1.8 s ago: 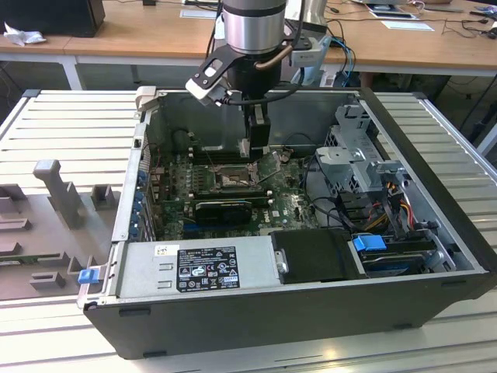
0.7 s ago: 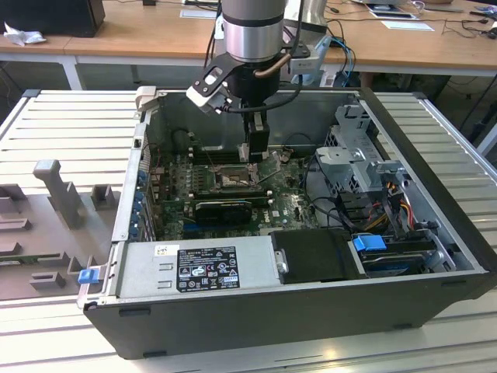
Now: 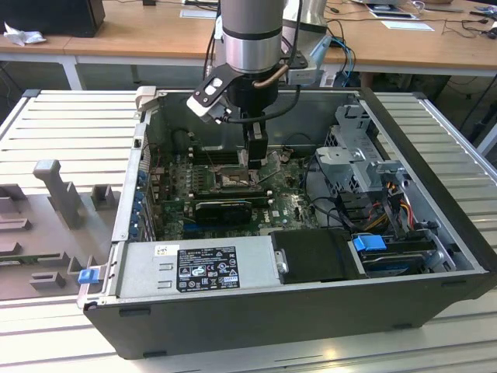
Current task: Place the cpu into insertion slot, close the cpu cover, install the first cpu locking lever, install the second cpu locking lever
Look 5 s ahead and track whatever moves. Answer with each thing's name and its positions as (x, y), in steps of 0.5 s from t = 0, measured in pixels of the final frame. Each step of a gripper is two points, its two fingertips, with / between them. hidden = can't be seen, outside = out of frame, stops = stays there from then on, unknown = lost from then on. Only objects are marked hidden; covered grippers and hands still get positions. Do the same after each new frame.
silver square cpu: (252, 158) (251, 161) (251, 163) (250, 164) (250, 165) (250, 166) (249, 167) (249, 168) (249, 169) (248, 169) (245, 166)
gripper: (254, 168)/(251, 151) (253, 170)/(250, 154) (252, 173)/(249, 157) (251, 175)/(249, 158) (251, 175)/(249, 159) (251, 176)/(248, 159) (251, 177)/(248, 160) (250, 178)/(248, 161) (250, 179)/(247, 162) (249, 179)/(247, 163) (246, 176)/(243, 159)

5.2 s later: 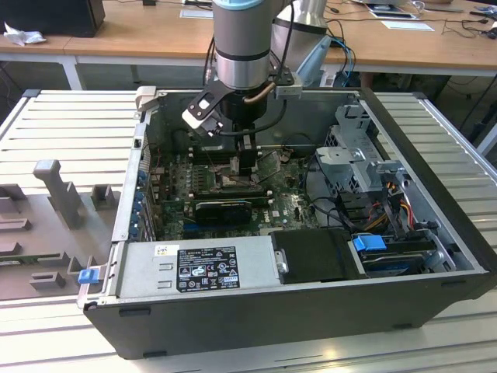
silver square cpu: (243, 166) (239, 167) (236, 170) (235, 172) stops
gripper: (245, 175)/(242, 159) (239, 176)/(237, 160) (236, 178)/(234, 162) (235, 181)/(233, 166) (235, 182)/(233, 166) (235, 183)/(233, 167) (235, 184)/(233, 168) (234, 185)/(233, 169) (235, 185)/(233, 170) (235, 186)/(233, 168) (235, 182)/(233, 164)

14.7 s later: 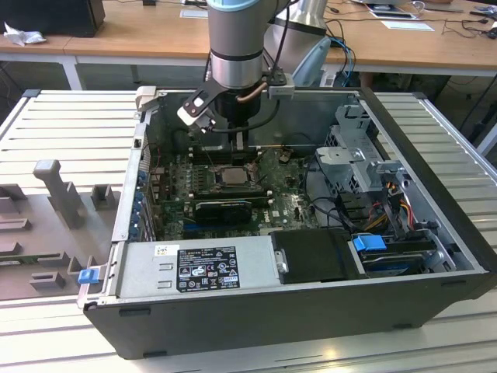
gripper: (238, 166)/(238, 165) (238, 164)/(238, 164) (238, 163)/(238, 163) (239, 161)/(239, 160) (239, 159)/(239, 159) (239, 157)/(239, 157) (239, 156)/(239, 156) (239, 154)/(239, 153) (239, 153)/(239, 152) (239, 152)/(239, 151) (240, 147)/(240, 147)

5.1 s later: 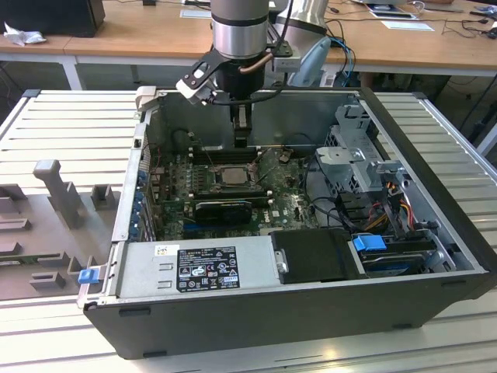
gripper: (241, 147)/(241, 147) (248, 147)/(248, 147) (253, 147)/(253, 147) (255, 147)/(255, 147) (259, 147)/(259, 147) (263, 148)/(263, 147) (265, 148)/(265, 147) (268, 148)/(268, 148) (270, 148)/(270, 148) (274, 149)/(274, 149) (277, 153)/(277, 153)

